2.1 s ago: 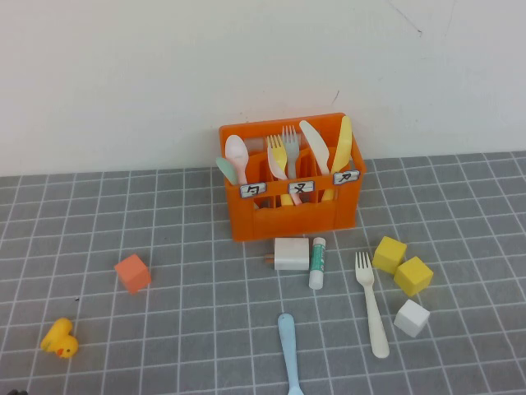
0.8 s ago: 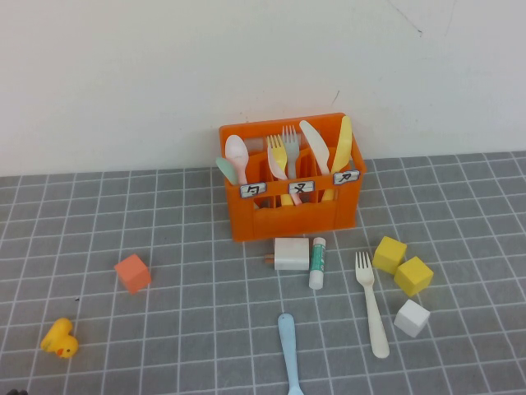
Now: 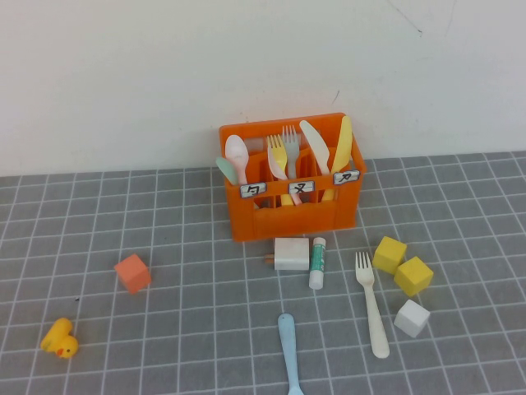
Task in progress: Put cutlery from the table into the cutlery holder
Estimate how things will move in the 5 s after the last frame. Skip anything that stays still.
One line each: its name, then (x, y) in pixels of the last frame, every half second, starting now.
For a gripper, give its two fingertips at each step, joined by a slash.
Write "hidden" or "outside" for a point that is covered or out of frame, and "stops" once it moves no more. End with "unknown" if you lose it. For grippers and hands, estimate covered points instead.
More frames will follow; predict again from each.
light blue plastic fork: (292, 370) (292, 370) (292, 370) (292, 370) (291, 370) (288, 370) (286, 370) (274, 366) (253, 360) (250, 362) (274, 279)
robot's left gripper: outside outside (6, 293)/(6, 293) (167, 316)/(167, 316) (272, 351)/(274, 352) (275, 347)/(307, 357) (271, 360)/(303, 370) (249, 352)/(280, 362) (242, 347)/(263, 354) (250, 356)/(258, 359) (248, 320)/(256, 323)

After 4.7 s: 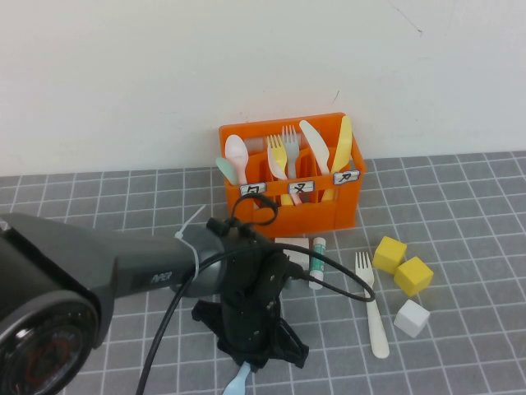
light blue plastic fork: (248, 363) (291, 223) (323, 108) (316, 100) (305, 119) (297, 127) (299, 163) (300, 172) stops
robot's left gripper: (247, 360)/(255, 363) (249, 255)/(258, 259) (317, 98)/(326, 101) (315, 92)/(323, 95) (305, 104)/(313, 107) (295, 113)/(305, 117) (286, 111)/(310, 120) (254, 30)/(255, 30) (82, 16)/(82, 16) outside outside
robot's right gripper: outside outside outside outside outside outside outside outside outside outside (519, 250)/(519, 250)

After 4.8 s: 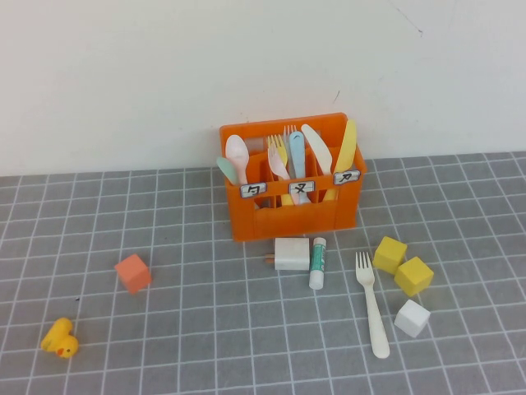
white plastic fork: (372, 304) (372, 304) (372, 304) (372, 305) (369, 305) (360, 287) (328, 195) (288, 63) (293, 118) (295, 154) (302, 158)
robot's right gripper: outside (413, 278)/(413, 278) (375, 276)/(380, 271) (363, 304)/(385, 289) (352, 304)/(372, 290) (358, 300)/(365, 295) (304, 163)/(312, 156) (282, 55)/(292, 49) (285, 108)/(294, 105) (283, 132)/(301, 127) (287, 113)/(310, 109)

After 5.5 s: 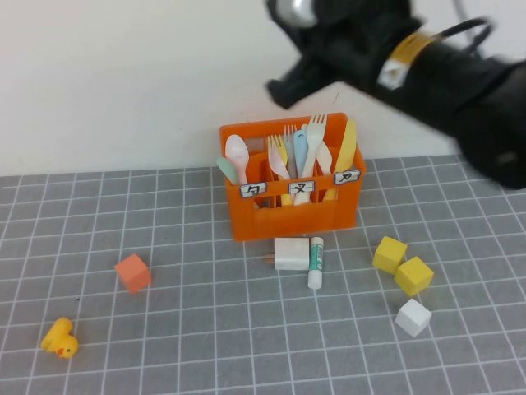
robot's left gripper: outside outside outside outside/(0, 346) (17, 375)/(17, 375) outside outside stops
robot's right gripper: (286, 3)/(286, 2) (468, 139)/(468, 139) outside outside outside outside outside outside outside outside outside

